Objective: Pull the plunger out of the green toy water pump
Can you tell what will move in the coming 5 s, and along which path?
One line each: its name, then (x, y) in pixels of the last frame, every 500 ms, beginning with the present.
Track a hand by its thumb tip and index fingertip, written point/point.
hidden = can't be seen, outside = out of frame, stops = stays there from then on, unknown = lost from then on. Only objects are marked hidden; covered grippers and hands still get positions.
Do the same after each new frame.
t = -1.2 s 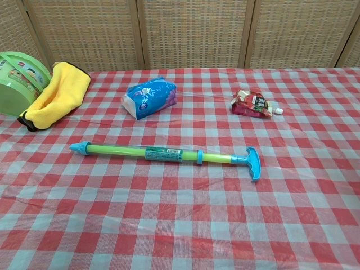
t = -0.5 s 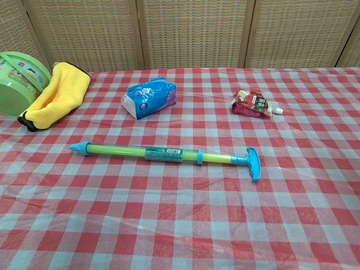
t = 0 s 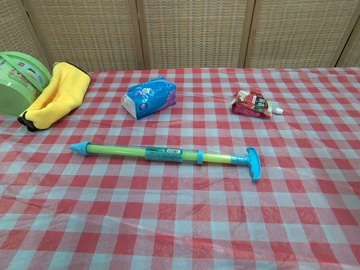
green toy water pump: (166, 155) (166, 155) (166, 155) (166, 155) (166, 155) (167, 154) (170, 147) (168, 131) (166, 113) (172, 109) (173, 116)
left robot hand: outside outside outside outside outside outside outside outside (44, 109)/(64, 73) (79, 109)/(91, 87) (89, 117)/(100, 97)
right robot hand: outside (302, 140)/(280, 66) (239, 155)/(225, 116) (222, 162)/(215, 138) (222, 163)/(218, 147) (229, 163)/(227, 152) (232, 157)/(231, 147) (234, 141)/(233, 130) (235, 123)/(233, 112) (241, 119)/(240, 107) (242, 126)/(241, 114)

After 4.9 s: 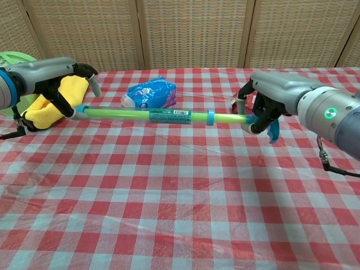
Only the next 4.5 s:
green toy water pump: (173, 116) (172, 115) (174, 117) (172, 114) (173, 110) (177, 105) (184, 103) (192, 101) (198, 112) (200, 132)
left robot hand: (88, 117)/(99, 96) (93, 119)/(103, 102) (98, 119)/(104, 107) (88, 120)/(95, 108) (71, 123)/(78, 112) (54, 128)/(61, 117) (48, 129)/(55, 117) (48, 127)/(54, 116) (43, 128)/(52, 100) (31, 132)/(46, 74)
right robot hand: (242, 126)/(241, 115) (241, 124)/(241, 113) (242, 128)/(242, 116) (250, 121)/(249, 111) (266, 110)/(266, 100) (289, 96)/(289, 86) (307, 92)/(306, 81) (322, 89)/(321, 79) (338, 91)/(332, 71) (356, 95)/(341, 59)

